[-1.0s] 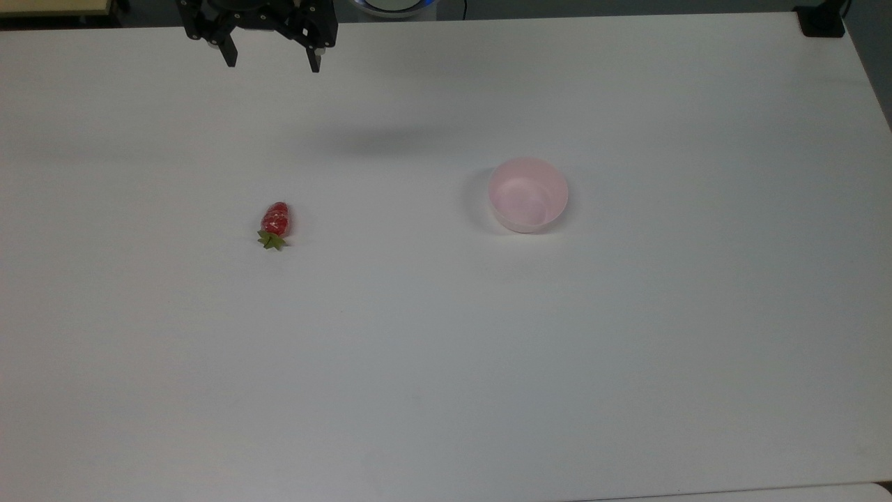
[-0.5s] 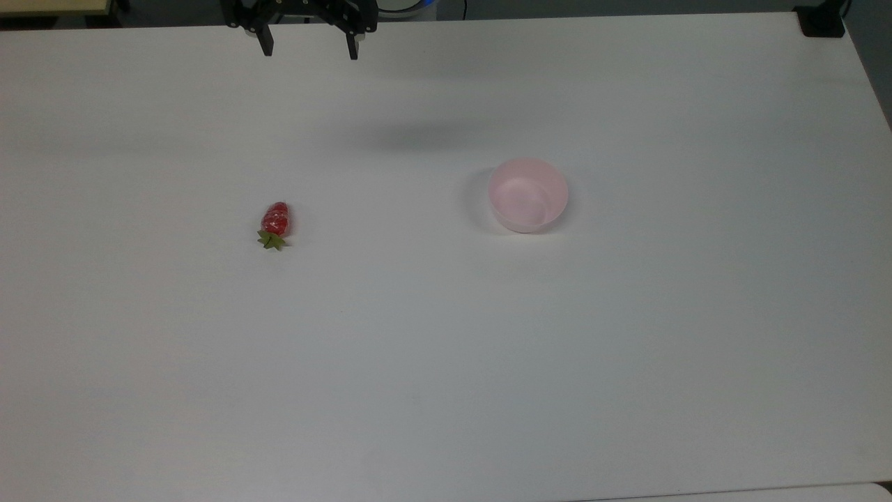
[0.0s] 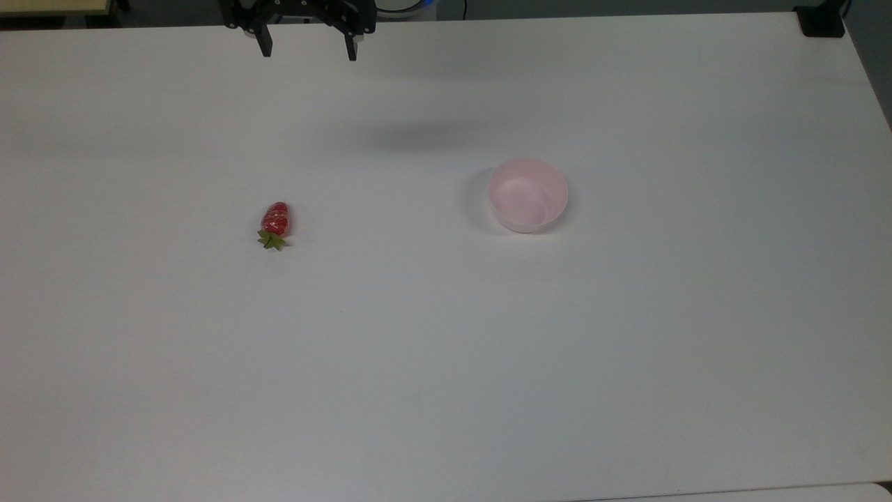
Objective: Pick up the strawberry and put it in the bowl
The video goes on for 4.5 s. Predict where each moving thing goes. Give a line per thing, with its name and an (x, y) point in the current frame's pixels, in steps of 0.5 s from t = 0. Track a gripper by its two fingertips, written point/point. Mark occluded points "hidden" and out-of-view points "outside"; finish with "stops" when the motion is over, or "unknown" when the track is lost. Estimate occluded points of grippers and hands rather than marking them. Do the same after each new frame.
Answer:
red strawberry: (275, 224) (275, 224) (275, 224) (275, 224) (277, 224) (289, 222) (359, 204) (466, 187) (516, 196) (530, 204)
gripper: (272, 51)/(349, 55) (249, 112)/(323, 115) (221, 197)/(288, 199) (239, 210)/(299, 211) (255, 224)/(301, 224) (264, 228)/(291, 228) (344, 212)/(372, 207) (466, 186)/(494, 179) (506, 187)/(549, 178) (426, 136)/(495, 138)

